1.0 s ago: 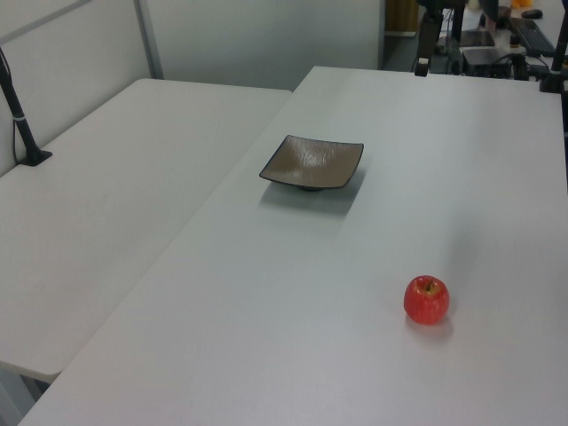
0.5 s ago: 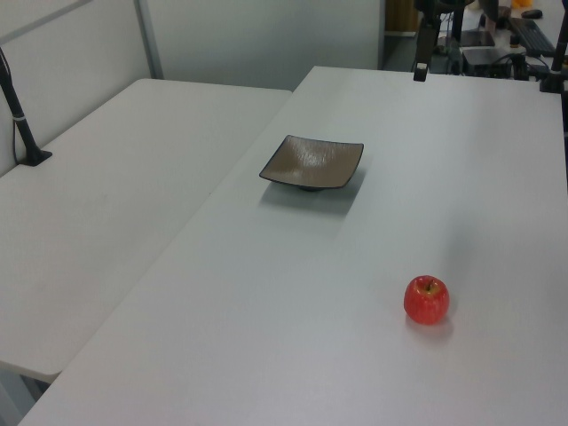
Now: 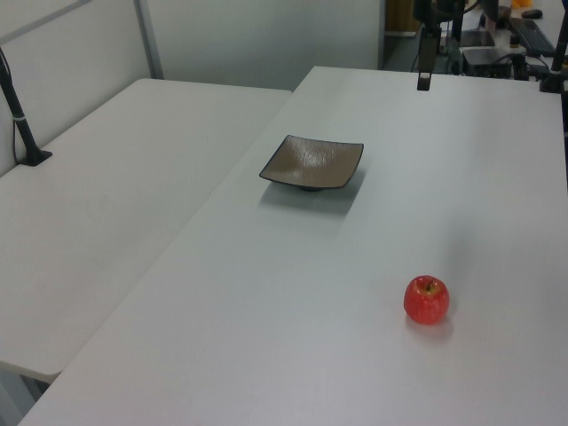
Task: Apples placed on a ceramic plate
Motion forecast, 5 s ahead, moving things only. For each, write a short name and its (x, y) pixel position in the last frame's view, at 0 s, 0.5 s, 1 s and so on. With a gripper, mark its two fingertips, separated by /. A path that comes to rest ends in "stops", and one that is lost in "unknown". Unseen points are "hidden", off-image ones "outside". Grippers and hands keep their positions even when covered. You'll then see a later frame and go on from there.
red apple: (427, 300) (427, 300) (427, 300) (427, 300) (427, 300) (427, 300) (426, 303) (425, 301) (413, 269) (401, 166) (390, 114)
black two-finger gripper: (423, 88)/(422, 71) (424, 105)/(420, 85) (443, 147)/(432, 124) (463, 221)/(444, 193) (456, 277)/(434, 243) (445, 302)/(423, 267) (445, 322)/(422, 286) (440, 320)/(421, 288) (427, 287)/(410, 257) (410, 183)/(400, 158) (395, 129)/(392, 109)

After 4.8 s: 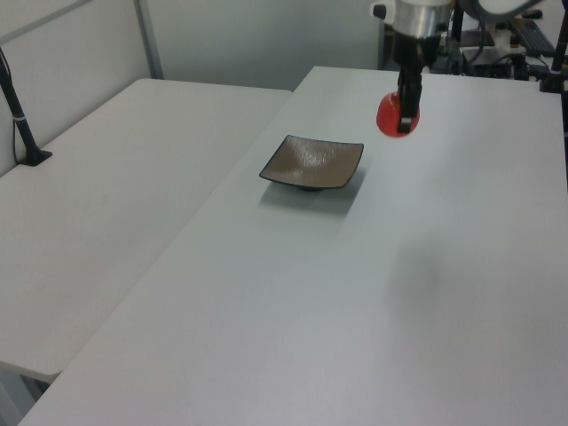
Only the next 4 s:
red apple: (398, 114) (382, 113) (353, 117) (325, 138) (313, 155) (311, 161) stops
black two-finger gripper: (404, 130)/(399, 109) (386, 128)/(384, 108) (354, 132)/(355, 112) (325, 153)/(327, 133) (314, 169)/(316, 150) (310, 170)/(314, 149) (322, 133)/(325, 114) (367, 65)/(368, 49) (415, 40)/(414, 28)

